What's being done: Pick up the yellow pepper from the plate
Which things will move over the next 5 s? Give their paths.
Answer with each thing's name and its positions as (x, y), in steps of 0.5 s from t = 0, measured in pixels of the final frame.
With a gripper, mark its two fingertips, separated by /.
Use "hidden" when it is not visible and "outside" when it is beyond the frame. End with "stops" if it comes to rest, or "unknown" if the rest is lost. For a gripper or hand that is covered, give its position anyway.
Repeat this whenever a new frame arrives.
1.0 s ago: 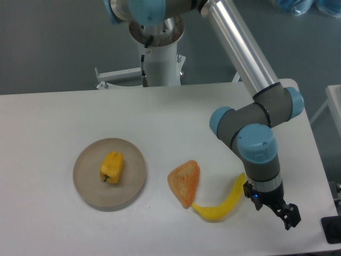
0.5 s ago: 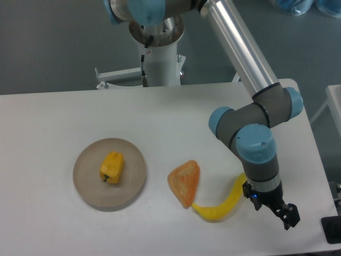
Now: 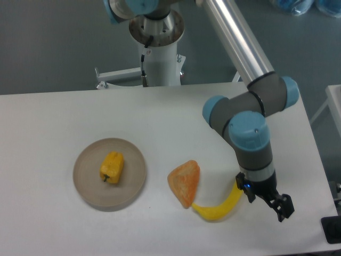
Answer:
yellow bell pepper: (112, 167) (112, 167) (112, 167) (112, 167) (112, 167) (112, 167) (112, 168) (111, 169) (120, 172) (166, 176) (216, 168)
gripper: (283, 219)/(255, 202) (254, 188)/(225, 175) (180, 166)/(150, 156) (142, 163)/(113, 154) (133, 162)/(106, 152) (128, 163)/(102, 153) (127, 165)/(102, 155) (120, 166)/(107, 161) (120, 168)/(107, 163) (179, 173)/(165, 168) (254, 158)/(240, 151)

